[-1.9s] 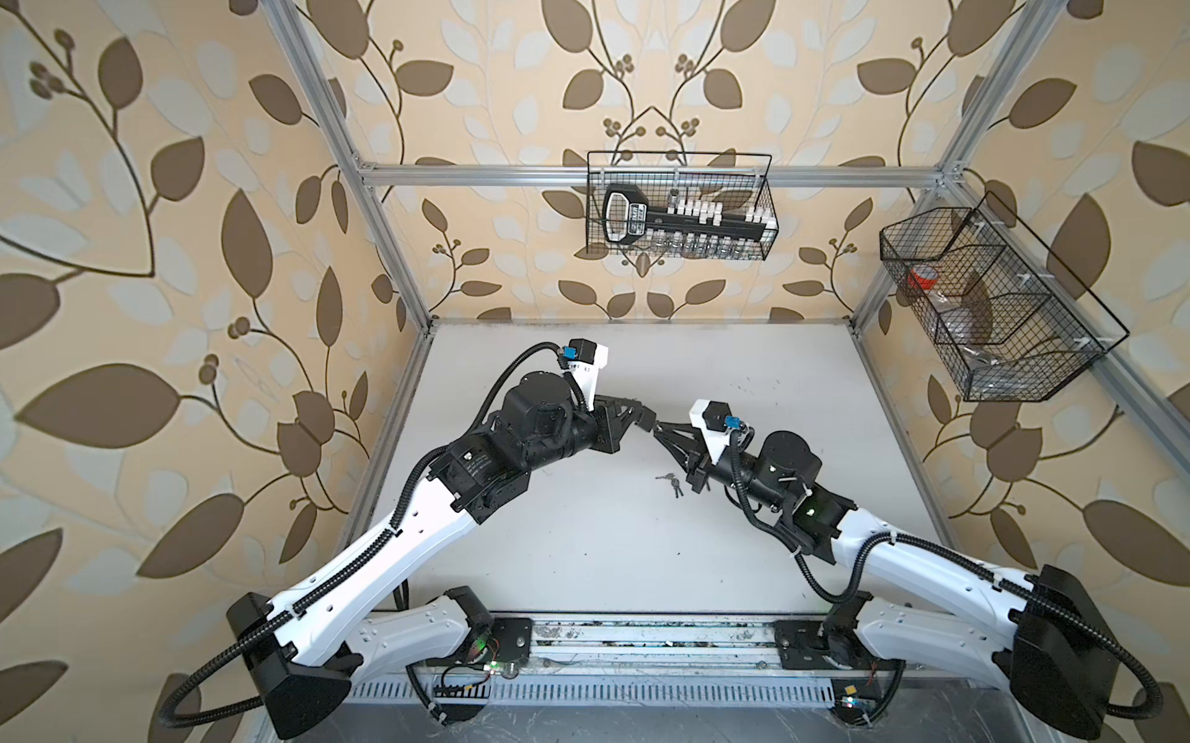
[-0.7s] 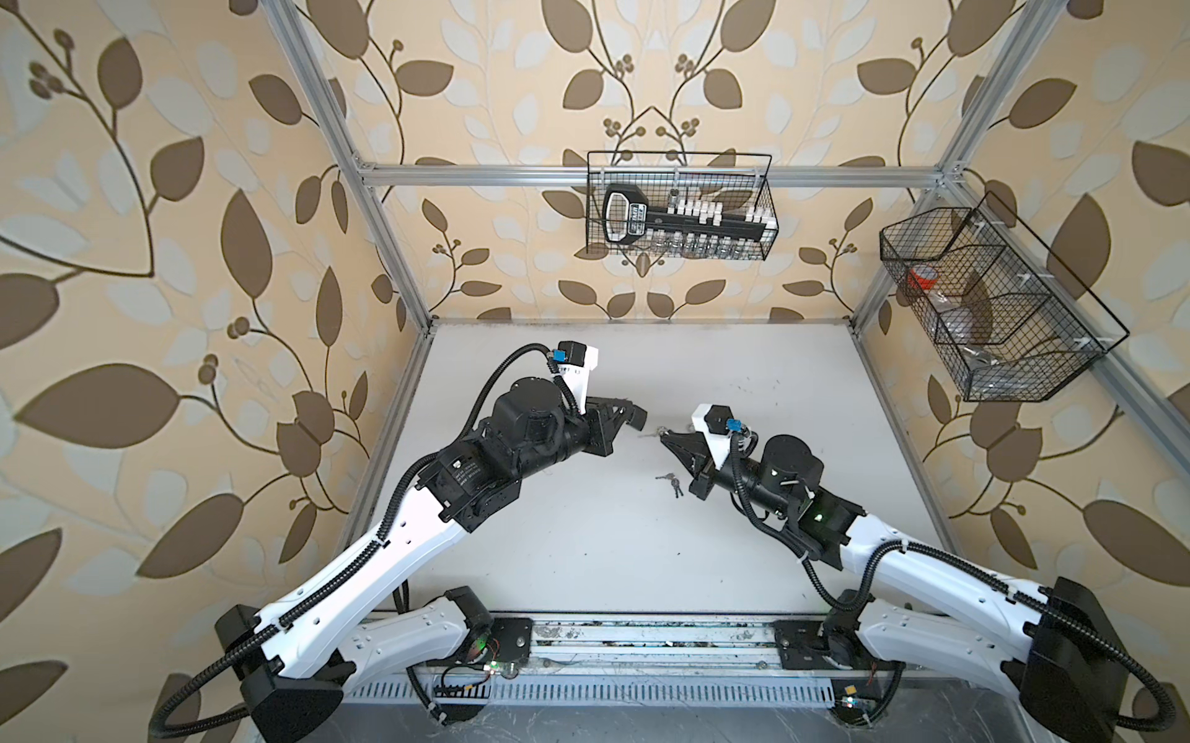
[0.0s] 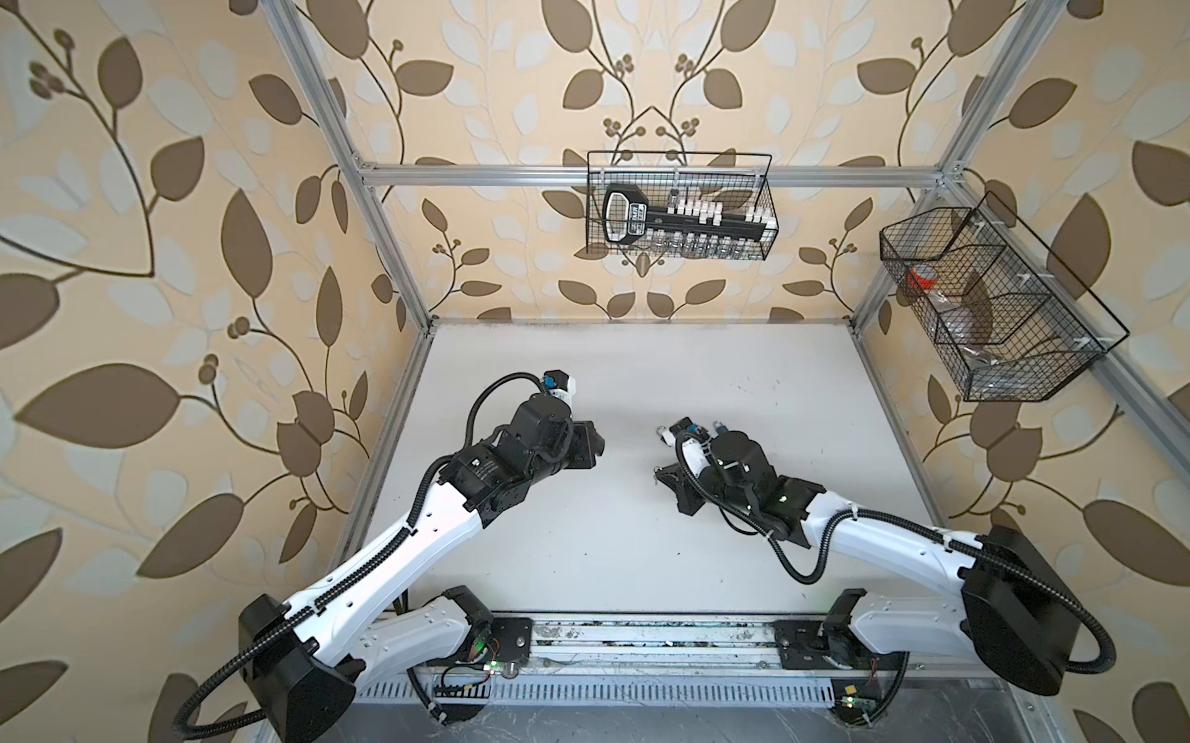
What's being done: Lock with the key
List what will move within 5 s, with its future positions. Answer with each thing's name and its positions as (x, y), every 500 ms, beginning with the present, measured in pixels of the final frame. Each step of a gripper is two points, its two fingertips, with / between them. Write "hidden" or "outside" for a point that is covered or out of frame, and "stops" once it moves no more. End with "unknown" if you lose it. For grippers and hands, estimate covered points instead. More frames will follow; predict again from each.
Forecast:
black padlock: (597, 444) (569, 447) (562, 448) (563, 450) (569, 447) (598, 442) (645, 446) (649, 449) (649, 450) (651, 448) (662, 441)
left gripper: (595, 435)/(593, 446) (567, 439)/(564, 449) (560, 438)/(556, 448) (562, 440)/(558, 450) (567, 438)/(564, 447) (595, 431)/(592, 440) (642, 431)/(640, 438) (646, 434)/(644, 440) (647, 435)/(645, 440) (643, 432)/(640, 440) (621, 422)/(618, 438)
right gripper: (654, 476)/(658, 470) (628, 491)/(632, 485) (634, 489)/(638, 483) (640, 490)/(643, 485) (641, 477)/(649, 470) (649, 452)/(664, 431) (656, 459)/(677, 425) (647, 465)/(663, 436) (642, 463)/(654, 442) (645, 457)/(655, 443) (659, 450)/(668, 439)

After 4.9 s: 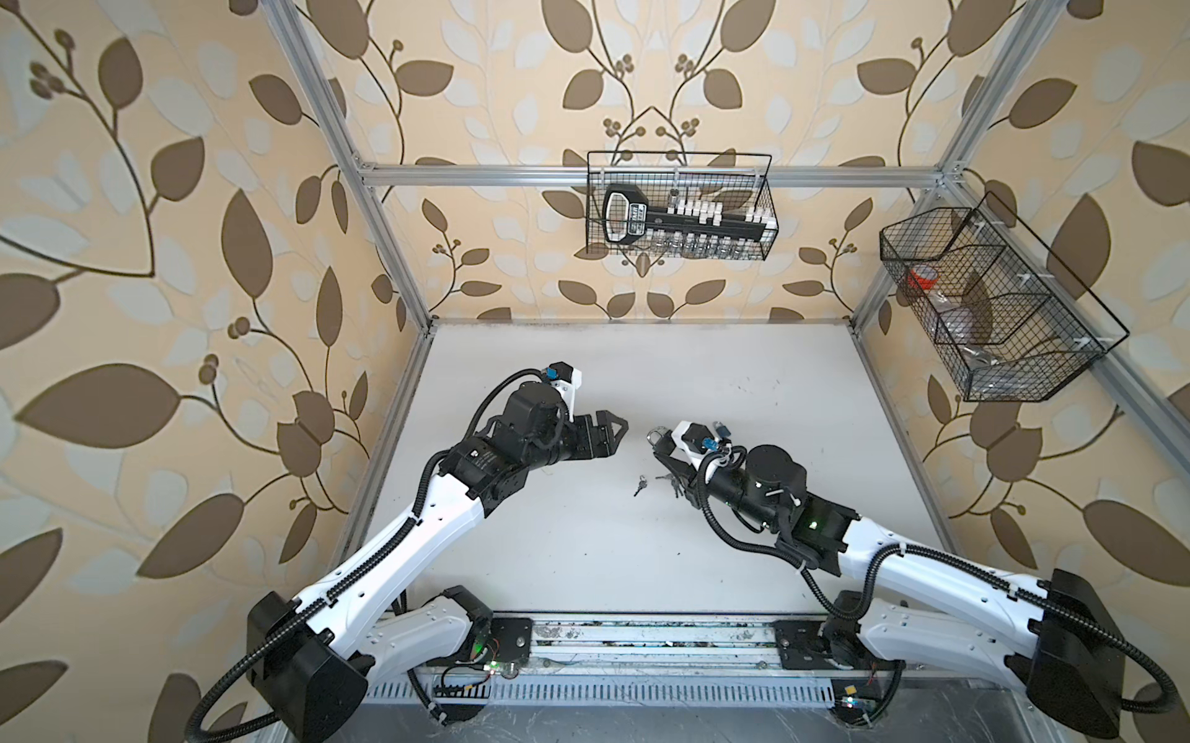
bunch of silver keys: hidden hidden hidden (545, 422) (545, 422) (545, 422) (545, 422) (545, 422) (545, 422) (545, 422) (566, 448)
left gripper: (628, 424)/(621, 438) (593, 418)/(606, 437) (562, 412)/(575, 433) (546, 412)/(565, 433) (544, 412)/(565, 433) (545, 412)/(565, 433) (542, 409)/(562, 430) (533, 400)/(554, 421) (522, 389)/(544, 410) (512, 377)/(534, 400) (519, 400)/(541, 421)
right gripper: (656, 451)/(666, 440) (667, 446)/(677, 437) (645, 442)/(654, 435) (636, 442)/(647, 435) (634, 441)/(645, 433) (633, 440)/(645, 433) (629, 437)/(644, 428) (609, 434)/(624, 424) (585, 431)/(600, 421) (561, 428)/(576, 417) (569, 447)/(583, 436)

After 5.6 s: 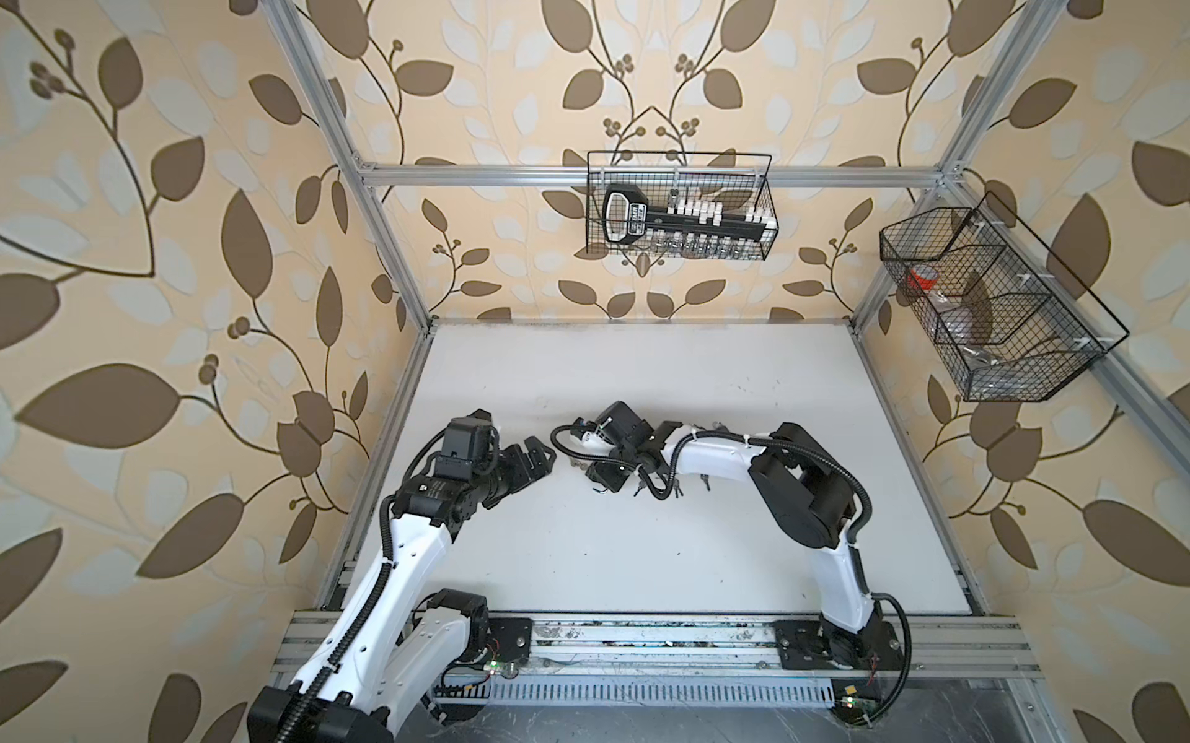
black padlock: (597, 474) (619, 503) (621, 502) (597, 485) (597, 477) (597, 476) (597, 476) (597, 476) (605, 468) (628, 455) (645, 453)
bunch of silver keys: (597, 487) (610, 509) (615, 507) (589, 496) (606, 492) (606, 494) (604, 496) (604, 496) (604, 496) hidden (658, 472)
left gripper: (534, 437)/(556, 457) (548, 448)/(569, 466) (550, 446)/(569, 466) (545, 440)/(567, 461) (534, 438)/(554, 459) (504, 431)/(537, 440) (486, 433)/(527, 438) (478, 431)/(522, 435) (482, 414)/(524, 419) (536, 392)/(562, 399) (618, 405)/(621, 413)
right gripper: (588, 476)/(601, 466) (610, 507)/(623, 496) (614, 505)/(627, 494) (606, 481)/(617, 470) (586, 466)/(601, 470) (604, 477)/(612, 468) (591, 485)/(604, 474) (591, 485)/(602, 474) (600, 477)/(611, 467) (623, 464)/(632, 454) (638, 461)/(645, 449)

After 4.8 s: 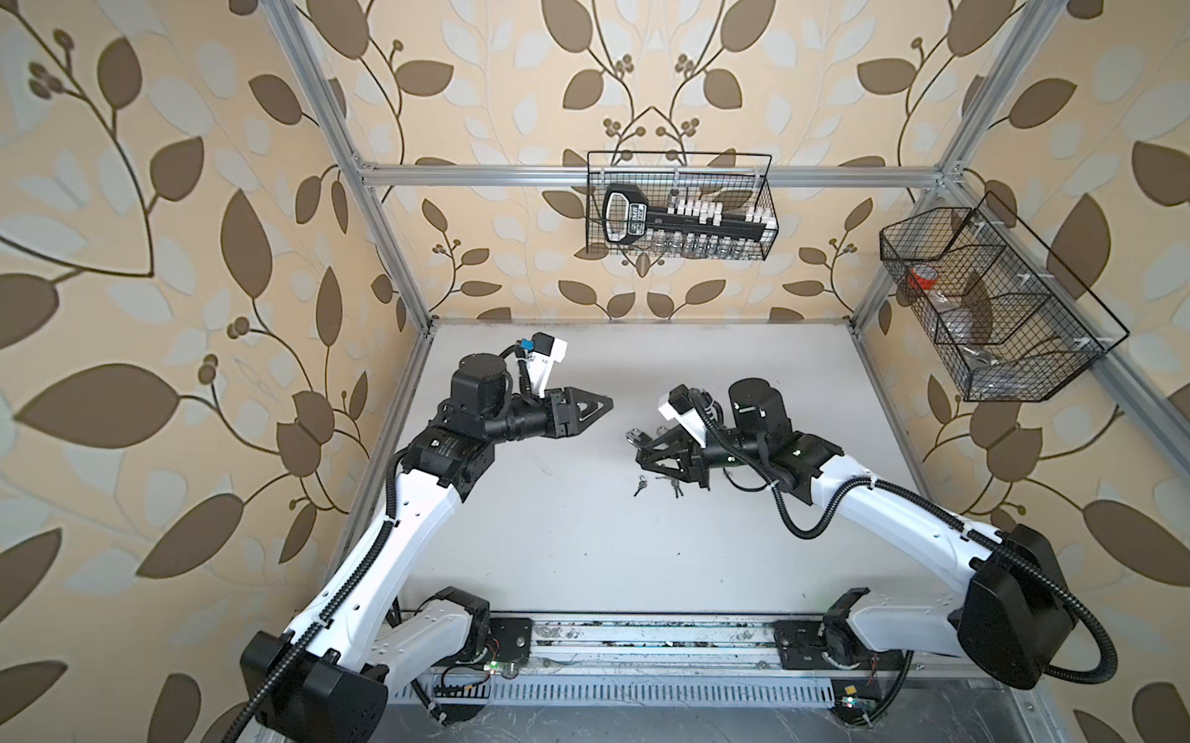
black padlock: (643, 453) (648, 453) (653, 453) (654, 450) (656, 448) (658, 448) (658, 438) (656, 427) stops
bunch of silver keys: (656, 472) (661, 472) (666, 472) (665, 472) (664, 472) (671, 464) (669, 463) (668, 448) stops
left gripper: (610, 398)/(614, 405) (631, 416)/(632, 424) (653, 435)/(651, 444) (651, 433)/(649, 441) (649, 431)/(647, 438) (649, 433)/(647, 438) (653, 425)/(651, 433) (649, 415)/(647, 422) stops
right gripper: (636, 461)/(643, 450) (641, 461)/(648, 449) (647, 461)/(653, 448) (650, 459)/(654, 445) (653, 457)/(654, 442) (654, 457)/(654, 442) (667, 453)/(667, 433) (670, 444)/(673, 420) (669, 435)/(675, 408) (662, 431)/(664, 407) (660, 429)/(660, 416)

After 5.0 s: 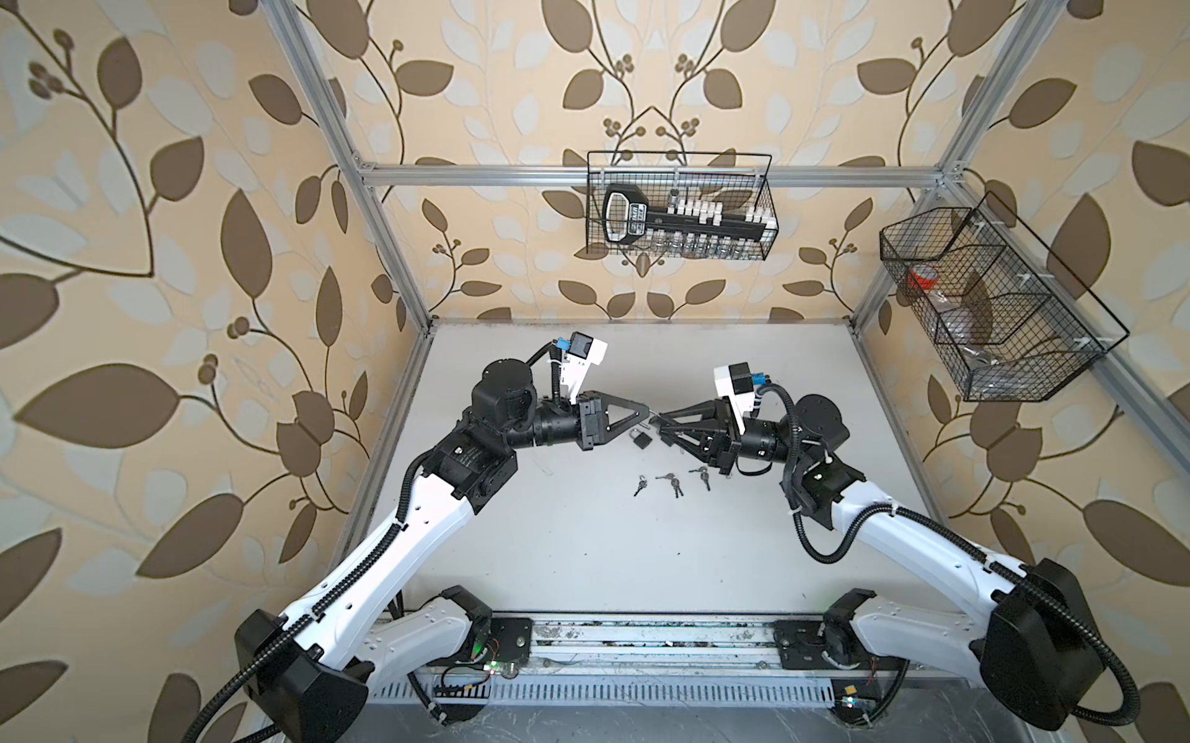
black padlock: (662, 422) (660, 425) (660, 425) (657, 421) (654, 422) (656, 424) (654, 424) (647, 426) stops
bunch of silver keys: (673, 440) (679, 448) (685, 448) (682, 445) (679, 444) (679, 444) (677, 444) (663, 445) stops
right gripper: (660, 429)/(660, 416) (655, 431)/(660, 421) (656, 432)/(662, 422) (655, 428)/(659, 417) (653, 427)/(658, 416) (651, 427)/(656, 418) (649, 427)/(654, 418) (659, 433)/(671, 416) (669, 439)/(687, 415) (659, 444)/(674, 420) (647, 447)/(658, 426)

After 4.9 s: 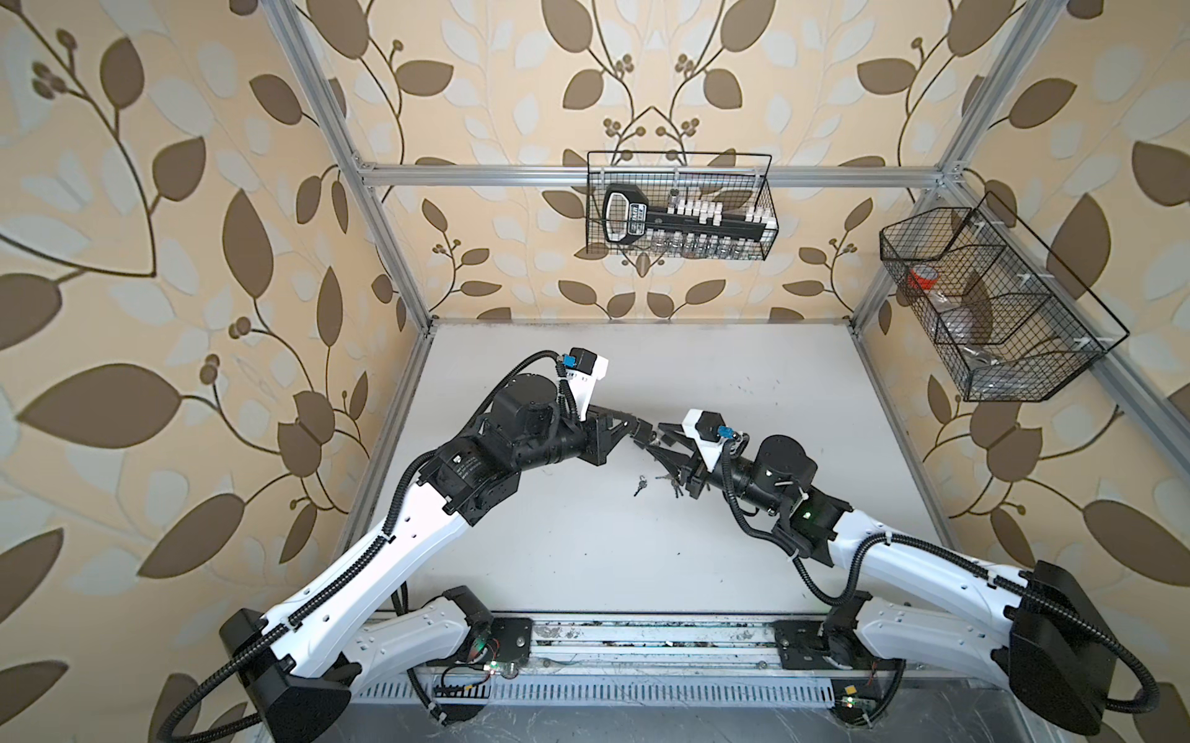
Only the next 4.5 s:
black padlock: (640, 429) (641, 428) (642, 427) (636, 422) (619, 418) (576, 428) (547, 435) stops
bunch of silver keys: (656, 442) (657, 442) (658, 442) (660, 431) (666, 435) hidden hidden (617, 501) (610, 490) (608, 488)
left gripper: (636, 418)/(634, 427) (637, 417)/(635, 426) (638, 416)/(636, 425) (632, 412)/(628, 422) (615, 409)/(612, 418) (572, 419)/(568, 429) (543, 426)/(539, 437) stops
right gripper: (647, 448)/(658, 425) (648, 443)/(656, 429) (649, 440)/(654, 431) (656, 438)/(662, 431) (667, 446)/(673, 438) (633, 476)/(638, 470) (608, 498)/(615, 493) (609, 497)/(616, 492) (610, 488)/(616, 486) (608, 483)/(618, 487)

